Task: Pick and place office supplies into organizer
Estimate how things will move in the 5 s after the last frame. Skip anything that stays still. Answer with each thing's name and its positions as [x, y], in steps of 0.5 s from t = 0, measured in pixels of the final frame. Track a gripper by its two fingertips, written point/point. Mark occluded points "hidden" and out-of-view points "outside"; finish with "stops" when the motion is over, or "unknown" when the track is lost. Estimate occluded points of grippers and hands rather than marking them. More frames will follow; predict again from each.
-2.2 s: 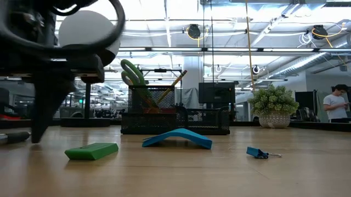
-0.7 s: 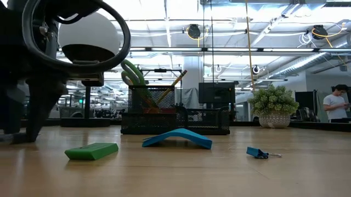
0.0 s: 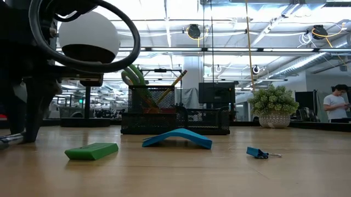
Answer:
black and clear pen: [8, 140] [11, 136] [20, 113] [52, 47] [77, 27] [107, 6] [126, 3] [142, 6] [156, 7] [161, 4] [169, 9]
robot's left gripper: [13, 145]/[12, 145] [28, 128]/[27, 128] [31, 114]/[31, 114] [51, 73]/[51, 73] [65, 49]/[65, 49] outside [132, 7]/[132, 7] [146, 14]/[146, 14] [148, 15]/[148, 15] [156, 10]/[156, 10] [166, 14]/[166, 14]

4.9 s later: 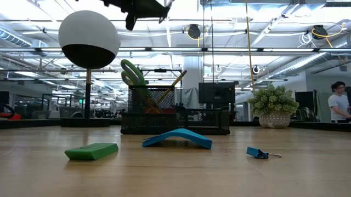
black and clear pen: [169, 5] [167, 21] [165, 37] [163, 53] [166, 53] [166, 52] [150, 84] [131, 125] stops
robot's left gripper: [166, 13]/[166, 13] [159, 34]/[159, 34] [152, 54]/[152, 54] [162, 62]/[162, 62] [163, 62]/[163, 62] [164, 61]/[164, 61] [163, 62]/[164, 60] [163, 65]/[164, 58] [164, 56]/[164, 46] [155, 34]/[156, 25] [138, 4]/outside

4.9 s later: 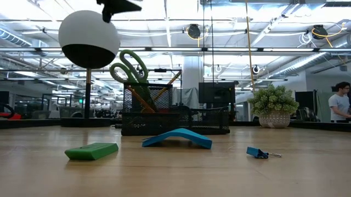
robot's left gripper: [141, 9]/outside outside outside outside outside stops
robot's right gripper: outside outside [153, 18]/[157, 28] [158, 55]/[161, 60] [157, 72]/[161, 77] [146, 85]/[150, 89] [145, 98]/[147, 100] [147, 110]/[149, 110] [151, 122]/[153, 122] [152, 128]/[154, 128] [154, 129]/[154, 129]

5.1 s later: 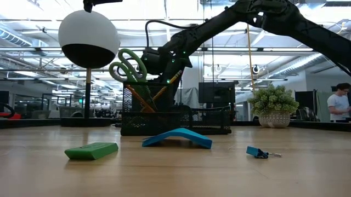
black and clear pen: [133, 126] [134, 125] hidden hidden hidden [127, 73] [120, 58] [108, 33] [99, 21] [117, 15] [133, 21]
robot's left gripper: [123, 0]/outside [123, 0]/outside [123, 0]/outside outside outside outside outside outside stops
robot's right gripper: [154, 129]/[154, 129] [153, 128]/[153, 128] [153, 128]/[153, 128] [151, 119]/[151, 119] [146, 105]/[146, 105] [141, 83]/[141, 83] [126, 60]/[127, 60] [113, 36]/[113, 36] [107, 27]/[107, 28] [112, 21]/[113, 22] [155, 25]/[155, 25]

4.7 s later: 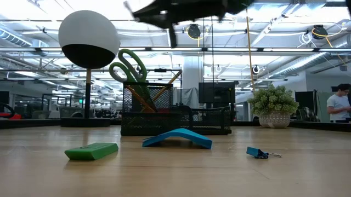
black and clear pen: [131, 11] [135, 27] [139, 42] [140, 53] [142, 56] [142, 43] [142, 25] [145, 3] [148, 1] stops
robot's right gripper: [134, 17]/[135, 18] [152, 28]/[152, 28] [144, 52]/[144, 53] [145, 68]/[145, 68] [148, 71]/[149, 71] [150, 53]/[150, 53] [146, 37]/[146, 37] [146, 16]/[146, 16] [147, 13]/[147, 13] stops

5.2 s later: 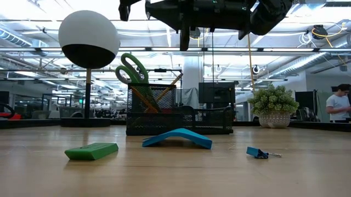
black and clear pen: [148, 1] [148, 1] [148, 2] [145, 5] [143, 8] [145, 21] [149, 42] [155, 60] [162, 79] [164, 93] [160, 100]
robot's left gripper: outside outside outside outside outside [151, 1]/outside [155, 20]/[155, 18] [169, 38]/[169, 36] [173, 57]/[174, 56] [176, 65]/[177, 61] [174, 51]/[176, 41]
robot's right gripper: [147, 11]/[147, 12] [147, 12]/[147, 12] [147, 11]/[148, 20] [151, 13]/[150, 31] outside/[175, 14] outside/[195, 5] outside/[195, 4] outside/[194, 5] outside/[194, 8] stops

